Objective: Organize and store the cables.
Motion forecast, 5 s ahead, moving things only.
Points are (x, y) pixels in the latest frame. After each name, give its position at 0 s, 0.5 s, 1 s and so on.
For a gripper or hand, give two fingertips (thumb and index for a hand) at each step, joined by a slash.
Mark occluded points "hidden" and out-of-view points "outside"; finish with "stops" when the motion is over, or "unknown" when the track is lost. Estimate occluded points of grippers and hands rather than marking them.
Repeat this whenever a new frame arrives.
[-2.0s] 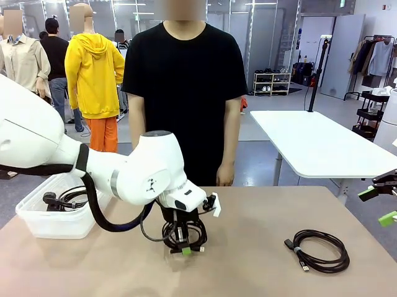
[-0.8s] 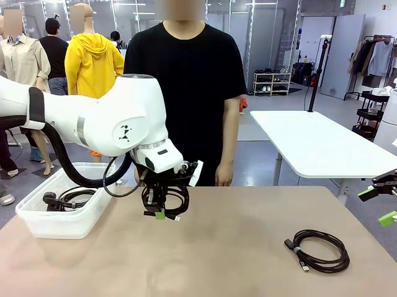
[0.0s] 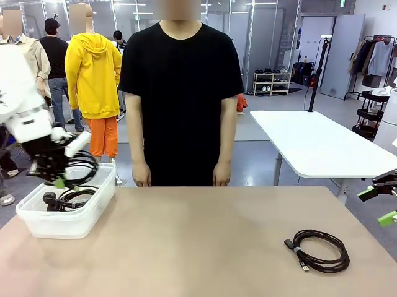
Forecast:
coiled black cable: (72, 170) (57, 174) (69, 185) (74, 194) (74, 199) stops
robot's left gripper: (66, 189)/(69, 186) (44, 191)/(47, 188) (63, 199)/(65, 196) (64, 206)/(73, 195) (63, 202)/(74, 188) (62, 202)/(74, 187) (62, 202)/(74, 187) (64, 198)/(75, 183) (46, 172)/(53, 160) outside/(7, 174) outside

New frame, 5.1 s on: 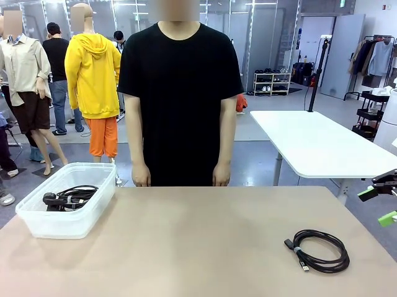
coiled black USB cable with grey strap: (319, 251) (319, 251) (319, 251) (319, 251) (319, 251) (319, 251) (316, 250) (310, 246) (296, 222) (261, 210) (214, 218)
hand on the left: (150, 185)/(145, 187) (150, 185)/(146, 187) (152, 185)/(148, 187) (157, 185)/(152, 187) (163, 185)/(159, 187) (169, 185)/(165, 187) (169, 184)/(166, 187) (166, 184)/(163, 187) (161, 185)/(157, 187) (157, 185)/(152, 187) (154, 185)/(150, 187)
hand on the right: (214, 184)/(218, 187) (215, 184)/(220, 187) (218, 184)/(222, 187) (222, 184)/(227, 187) (229, 184)/(233, 187) (234, 184)/(239, 187) (235, 184)/(239, 187) (231, 184)/(235, 187) (225, 184)/(229, 187) (220, 184)/(225, 187) (218, 184)/(223, 187)
robot's right gripper: (361, 200)/(380, 222) (361, 200)/(380, 222) (356, 200)/(374, 221) (317, 203)/(315, 216) (316, 229)/(300, 238) (309, 245)/(290, 254) (298, 255)/(295, 256) (295, 252)/(293, 254) (290, 231)/(287, 233) (250, 214)/(248, 217) (203, 231)/(200, 233)

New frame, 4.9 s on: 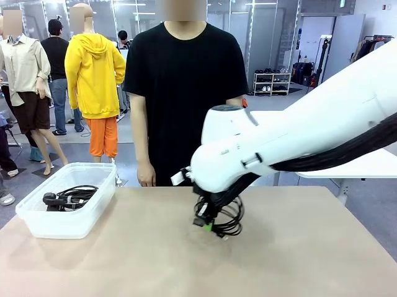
coiled black USB cable with grey strap: (219, 215) (195, 230) (190, 243) stops
robot's left gripper: outside outside outside outside (1, 201)/(10, 180) (65, 201)/(67, 182) (125, 213)/(112, 198) (150, 222)/(135, 204) (149, 221)/(134, 204) (160, 225)/(146, 207) (176, 237)/(159, 220)
robot's right gripper: (211, 226)/(208, 229) (189, 242)/(187, 245) (188, 240)/(180, 250) (196, 229)/(185, 242) (232, 202)/(221, 219) (301, 199)/(298, 220) (357, 194)/(358, 218) (379, 195)/(378, 220) stops

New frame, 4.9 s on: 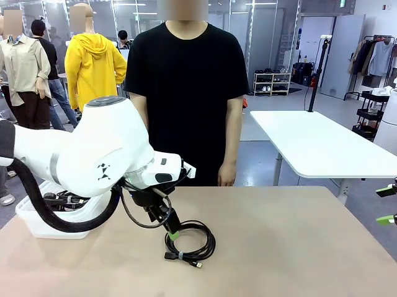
coiled black USB cable with grey strap: (190, 243) (190, 243) (190, 243) (190, 243) (190, 243) (190, 243) (190, 240) (188, 218) (188, 200) (188, 196) (167, 183)
robot's left gripper: (174, 237)/(157, 220) (171, 242)/(162, 219) (172, 243)/(182, 222) (171, 251)/(182, 231) (179, 256)/(185, 236) (183, 257)/(185, 251) (184, 257)/(186, 249) (185, 237)/(186, 234) (183, 213)/(184, 210) (183, 214)/(184, 210) (178, 195)/(179, 191)

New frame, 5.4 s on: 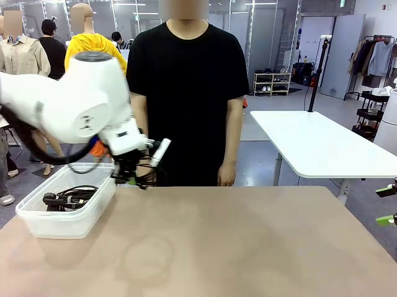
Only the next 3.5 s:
coiled black USB cable with grey strap: (140, 165) (88, 157) (69, 165) (72, 175) (76, 185) (76, 194) stops
robot's left gripper: (132, 183)/(134, 180) (77, 174)/(79, 171) (57, 185)/(59, 182) (65, 191)/(67, 188) (63, 200)/(73, 185) (60, 198)/(72, 180) stops

